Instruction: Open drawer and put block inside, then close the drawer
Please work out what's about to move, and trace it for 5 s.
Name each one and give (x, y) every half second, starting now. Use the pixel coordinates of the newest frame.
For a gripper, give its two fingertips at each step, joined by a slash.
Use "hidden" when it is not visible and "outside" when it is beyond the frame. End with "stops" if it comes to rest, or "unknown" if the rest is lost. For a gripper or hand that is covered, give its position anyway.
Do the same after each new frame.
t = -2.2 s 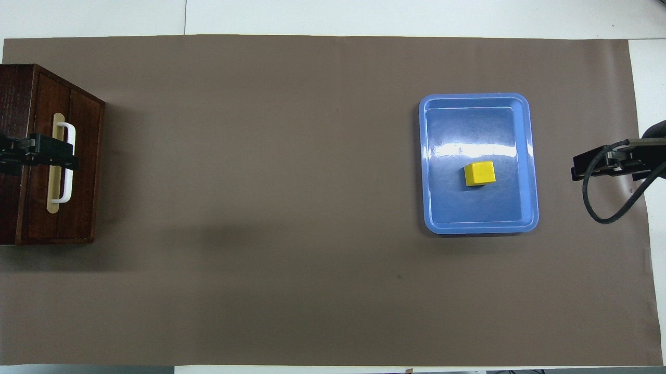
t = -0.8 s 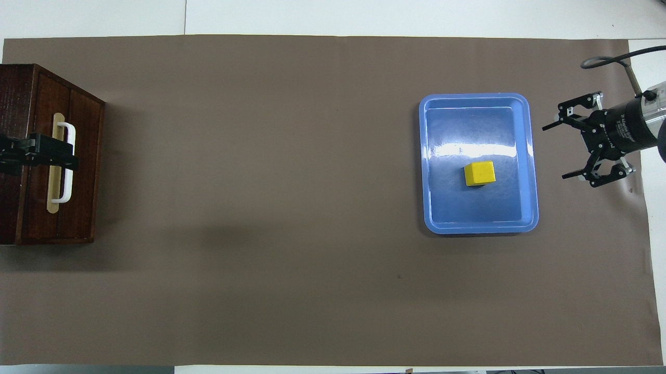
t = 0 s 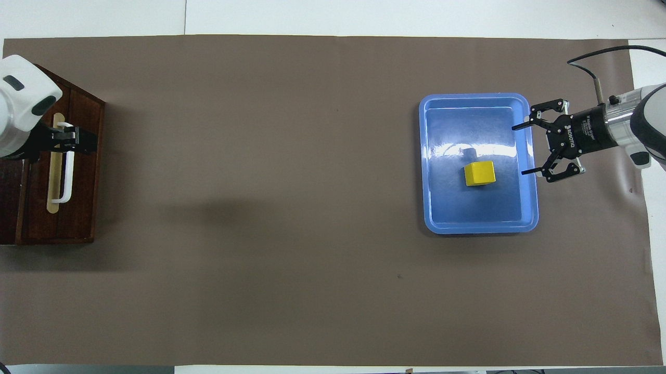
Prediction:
yellow block: (480, 173) (480, 173) (480, 173) (480, 173) (480, 173) (480, 173) (480, 174) (480, 175) (472, 166) (436, 140) (351, 141)
wooden drawer with white handle: (50, 161) (50, 161) (50, 161) (50, 161) (56, 160) (71, 158) (81, 158) stops
robot's left gripper: (86, 150)/(29, 148) (97, 147)/(48, 143) (107, 149)/(58, 146) (114, 148)/(67, 146) (161, 141)/(116, 142) (187, 143)/(144, 145) (187, 142)/(144, 146) (176, 124)/(131, 140) (159, 108)/(125, 147) (159, 105)/(148, 155) (209, 119)/(214, 167)
robot's right gripper: (517, 170)/(509, 131) (505, 177)/(499, 140) (494, 191)/(487, 155) (491, 191)/(485, 155) (488, 192)/(484, 156) (488, 191)/(484, 157) (484, 187)/(481, 162) (483, 184)/(480, 163) (479, 165)/(476, 142) (417, 145)/(414, 121) (343, 159)/(341, 135)

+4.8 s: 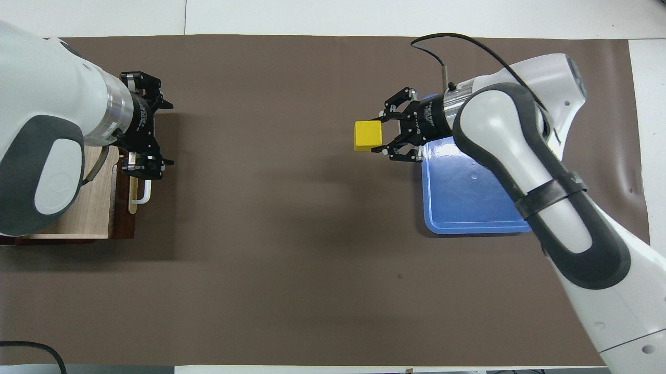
yellow block: (367, 135) (321, 152) (309, 155) (309, 155) (309, 156) (310, 156) (310, 156) (308, 157) (304, 156) (280, 153) (168, 138)
robot's left gripper: (178, 117)/(181, 168) (238, 114)/(246, 158) (284, 127)/(293, 169) (292, 123)/(302, 165) (297, 132)/(305, 173) (299, 133)/(306, 174) (301, 140)/(306, 170) (301, 142)/(304, 167) (302, 143)/(306, 168) (277, 138)/(281, 164) (154, 124)/(153, 153)
robot's right gripper: (361, 153)/(359, 128) (328, 165)/(325, 141) (316, 169)/(312, 144) (315, 167)/(312, 142) (315, 166)/(313, 142) (315, 166)/(313, 142) (314, 166)/(312, 142) (314, 167)/(312, 143) (316, 169)/(313, 135) (332, 162)/(330, 119) (415, 161)/(403, 116)

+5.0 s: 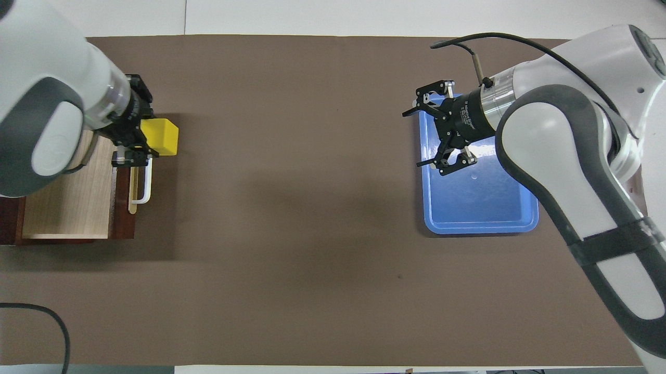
yellow block: (159, 137) (119, 149) (80, 160) (84, 163) (90, 158) (89, 156) (86, 157) (79, 159) hidden hidden hidden
wooden drawer with white handle: (81, 158) (81, 158) (81, 158) (81, 158) (81, 158) (81, 158) (80, 158) (71, 159) (59, 160) (50, 161) (50, 161)
robot's left gripper: (144, 123)/(143, 152) (70, 127)/(65, 155) (79, 147)/(74, 172) (88, 154)/(83, 179) (80, 136)/(71, 173) (80, 123)/(72, 169) (148, 128)/(145, 169) (109, 127)/(107, 169) (67, 127)/(65, 169) (53, 128)/(47, 170) (52, 129)/(23, 169)
robot's right gripper: (420, 162)/(407, 117) (527, 176)/(500, 134) (614, 186)/(568, 156) (635, 179)/(581, 169) (631, 174)/(576, 170) (620, 169)/(566, 171) stops

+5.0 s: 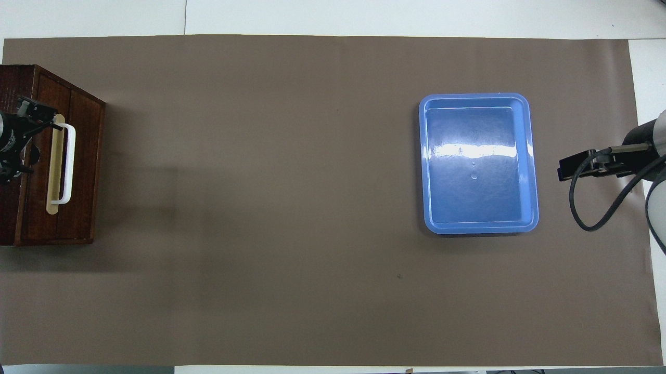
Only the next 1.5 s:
robot's left gripper: (52, 128)/(26, 167) (68, 165)/(20, 191) (82, 182)/(28, 187) (90, 173)/(35, 174)

